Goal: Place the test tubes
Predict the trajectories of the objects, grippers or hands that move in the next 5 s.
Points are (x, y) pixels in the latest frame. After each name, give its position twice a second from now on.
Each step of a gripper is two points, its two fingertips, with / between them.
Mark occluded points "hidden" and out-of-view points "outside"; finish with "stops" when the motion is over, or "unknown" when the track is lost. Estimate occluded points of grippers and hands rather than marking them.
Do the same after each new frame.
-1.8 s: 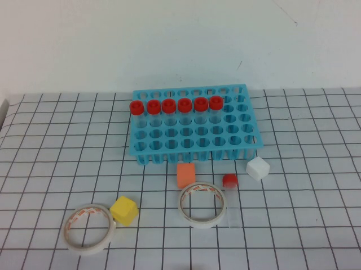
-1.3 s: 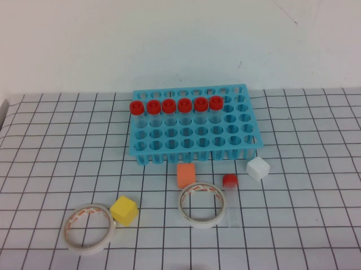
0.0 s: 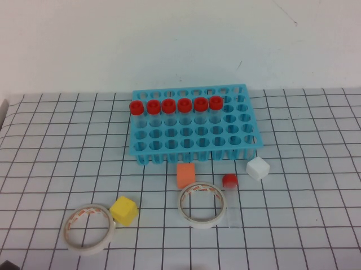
clear test tube with red cap: (232, 201) (232, 201) (232, 201) (232, 201) hidden hidden hidden hidden (262, 206) (266, 209) (271, 212)
white tape roll: (202, 205) (202, 205) (202, 205) (202, 205) (202, 205) (202, 205) (207, 205) (216, 204) (225, 203) (212, 221) (193, 245)
left gripper: outside outside (48, 214)/(37, 265) (121, 197)/(138, 226) (166, 200)/(192, 217) (205, 206)/(234, 216) (225, 209)/(253, 217) (233, 210)/(256, 220) (241, 210)/(259, 223) (247, 213)/(261, 227) (253, 216)/(264, 230)

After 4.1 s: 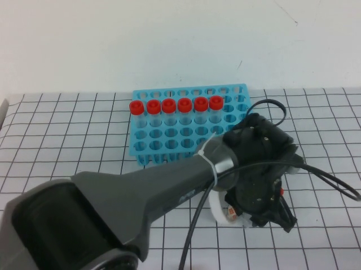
clear test tube with red cap: (262, 206) (267, 210) (272, 213) (256, 213) (221, 204) (224, 178) (183, 132) (187, 129) (188, 128) (189, 126) (190, 124)
white tape roll: (227, 202) (208, 226) (190, 250) (185, 249) stops
left gripper: (243, 210)/(259, 224) (248, 213)/(262, 227) (254, 217)/(264, 231) (235, 218)/(244, 231) (203, 213)/(213, 228) (210, 201)/(230, 208) (176, 153)/(199, 156) (179, 152)/(202, 156) (153, 161)/(172, 166) (127, 169)/(143, 176) (102, 178)/(113, 187)
right gripper: outside outside outside outside outside (323, 174)/(329, 160) (250, 117)/(259, 101) (175, 115)/(191, 94) (173, 110)/(187, 92) (170, 105)/(183, 90) (168, 100)/(179, 88)

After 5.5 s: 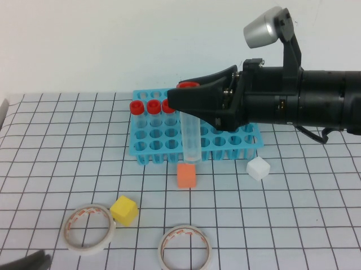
clear test tube with red cap: (191, 123) (192, 121) (205, 118) (251, 88) (240, 88) (231, 94) (232, 96) (233, 98) hidden hidden (231, 109)
right gripper: (169, 99)/(180, 87) (170, 97)/(182, 86) (181, 96)/(194, 85) (241, 62)/(261, 52) (228, 69)/(247, 64) (218, 78)/(236, 75) (221, 80)/(239, 78) (224, 81)/(241, 81) (223, 86)/(241, 87) (221, 92)/(240, 94) (248, 72)/(265, 71)

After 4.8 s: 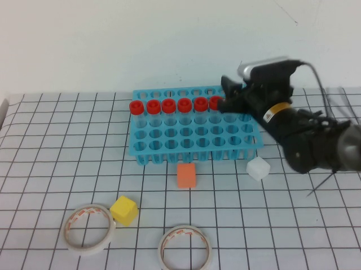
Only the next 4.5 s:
right gripper: (223, 80)/(246, 83) (286, 60)/(294, 53) outside outside outside outside outside outside outside outside

